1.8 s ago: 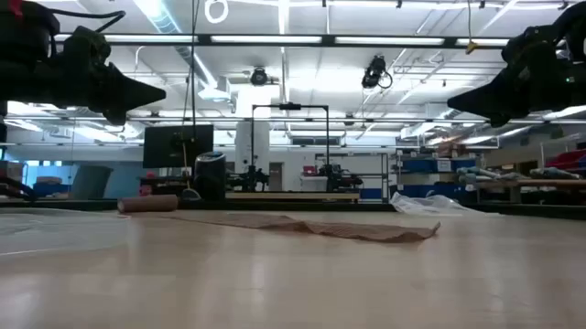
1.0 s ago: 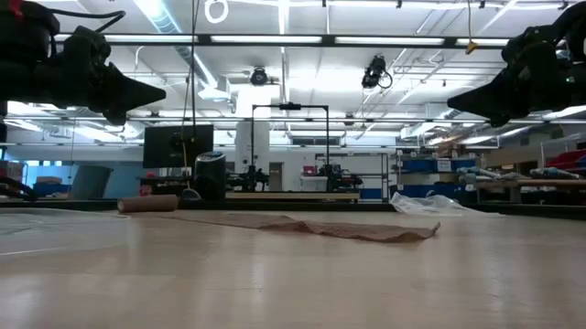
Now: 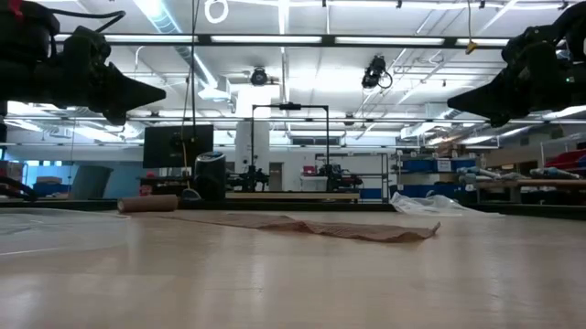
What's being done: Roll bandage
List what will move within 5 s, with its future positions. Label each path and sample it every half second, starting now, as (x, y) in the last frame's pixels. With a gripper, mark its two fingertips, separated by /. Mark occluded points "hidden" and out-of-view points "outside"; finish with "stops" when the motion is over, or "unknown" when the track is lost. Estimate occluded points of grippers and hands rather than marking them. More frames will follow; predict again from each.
robot's left gripper: (163, 94)/(163, 94) (163, 92)/(163, 92) (149, 29)/(149, 28) (151, 29)/(150, 29) (171, 78)/(171, 78) (178, 111)/(178, 110) (171, 153)/(171, 153) (176, 138)/(176, 138) (159, 188)/(159, 188) (166, 193)/(166, 193) (141, 177)/(141, 177)
robot's right gripper: (448, 104)/(448, 104) (448, 104)/(448, 104) (448, 104)/(448, 104) (448, 104)/(448, 104) (447, 69)/(447, 70) (448, 49)/(448, 49) (410, 62)/(410, 62) (373, 63)/(373, 63) (362, 65)/(362, 65) stops

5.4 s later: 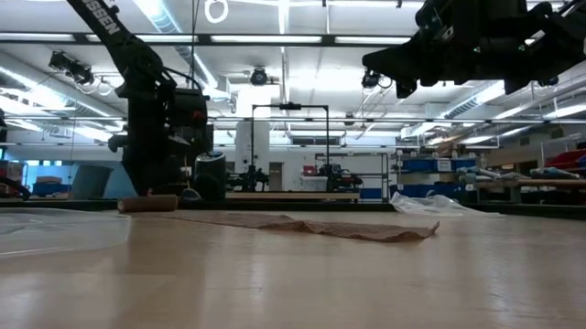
tan elastic bandage: (279, 222) (280, 222) (281, 222) (282, 222) (284, 222) (291, 223) stops
robot's left gripper: (141, 196)/(141, 196) (153, 199)/(153, 199) (153, 191)/(153, 191) (159, 185)/(159, 185) (162, 184)/(162, 184) (161, 185)/(161, 185) (161, 185)/(161, 185) (161, 186)/(161, 186) (158, 196)/(158, 196) (181, 172)/(181, 172) (177, 167)/(177, 167)
robot's right gripper: (361, 61)/(361, 61) (362, 60)/(362, 60) (359, 66)/(359, 66) (396, 164)/(396, 164) (417, 235)/(417, 235) (428, 238)/(428, 238) (429, 239)/(429, 239) (434, 242)/(434, 242) (436, 243)/(436, 243) (435, 242)/(435, 242) (430, 240)/(430, 240)

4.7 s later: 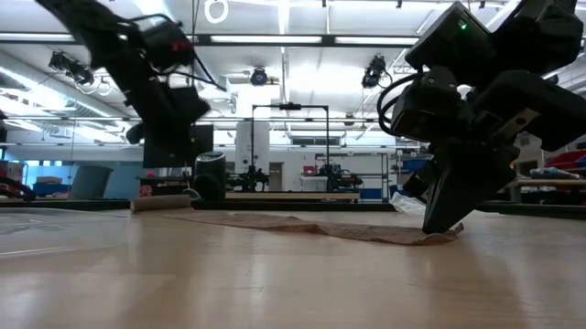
robot's left gripper: (195, 159)/(195, 159) (158, 168)/(158, 168) (154, 196)/(154, 196) (180, 187)/(180, 187) (262, 122)/(262, 122) (347, 180)/(347, 180) (371, 242)/(371, 242) (384, 212)/(384, 212) (374, 223)/(374, 223) (370, 239)/(370, 239) (394, 176)/(394, 176)
robot's right gripper: (435, 242)/(435, 242) (427, 238)/(427, 238) (419, 212)/(417, 213) (406, 150)/(400, 157) (414, 134)/(413, 134) (414, 83)/(414, 84) (414, 90)/(413, 90) (419, 85)/(419, 85) (422, 79)/(422, 79) stops

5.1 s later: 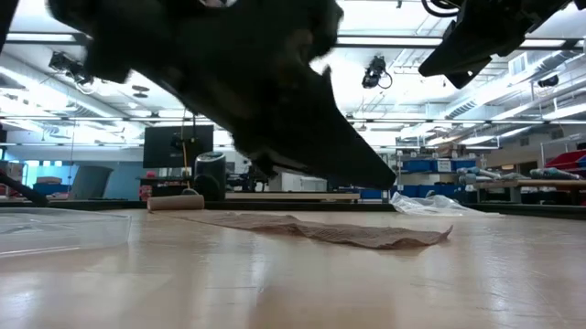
tan elastic bandage: (299, 225) (324, 233) (316, 270) stops
robot's left gripper: (391, 186)/(391, 186) (408, 267)/(408, 267) (358, 243)/(358, 243) (306, 42)/(306, 42) (209, 121)/(209, 121) (178, 164)/(180, 164) (158, 184)/(168, 180) (156, 200)/(169, 192) stops
robot's right gripper: (421, 72)/(421, 72) (422, 73)/(421, 73) (426, 69)/(426, 69) (423, 64)/(422, 64) (407, 75)/(407, 75) (370, 126)/(370, 126) (362, 134)/(362, 134) stops

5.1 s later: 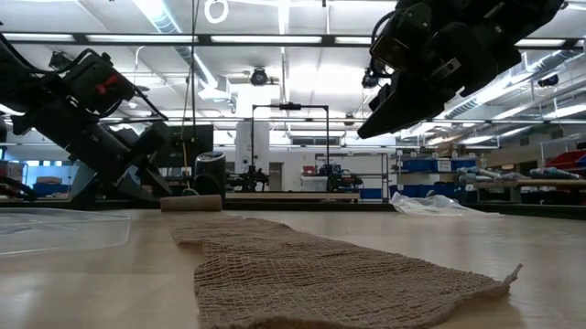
tan elastic bandage: (316, 272) (316, 272) (316, 272) (316, 272) (316, 272) (316, 271) (316, 271) (316, 271) (316, 271) (308, 265) (295, 257)
robot's left gripper: (159, 202)/(170, 193) (159, 202)/(170, 193) (158, 203)/(169, 195) (160, 203)/(170, 194) (160, 203)/(170, 194) (164, 199)/(174, 191) (159, 204)/(170, 196) (162, 201)/(173, 192) (169, 208)/(179, 199) (173, 204)/(183, 196) (182, 194)/(183, 193)
robot's right gripper: (359, 135)/(359, 135) (304, 136)/(304, 136) (239, 175)/(239, 175) (226, 179)/(226, 179) (226, 190)/(226, 190) (225, 191)/(225, 191) (225, 193)/(225, 193) (224, 191)/(224, 191) (225, 193)/(225, 193) (224, 196)/(224, 196) (221, 197)/(221, 198)

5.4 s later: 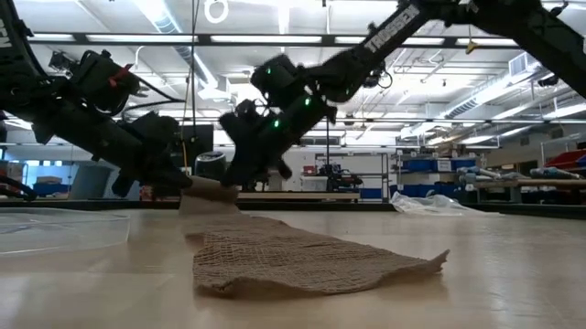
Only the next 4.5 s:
tan elastic bandage: (285, 250) (282, 245) (271, 227) (298, 179) (308, 164) (311, 155) (313, 150) stops
robot's left gripper: (190, 183)/(190, 183) (200, 166)/(200, 166) (215, 117)/(215, 117) (262, 55)/(262, 55) (283, 37)/(283, 37) (285, 30)/(285, 30) (285, 32)/(285, 32) (282, 39)/(283, 39) (286, 28)/(285, 24) (285, 31)/(285, 31)
robot's right gripper: (222, 180)/(224, 181) (277, 100)/(278, 103) (331, 100)/(331, 100) (346, 55)/(346, 55) (359, 16)/(360, 22) (346, 17)/(347, 22) (334, 16)/(334, 21) (333, 16)/(333, 17) (333, 16)/(333, 16) (335, 24)/(335, 26)

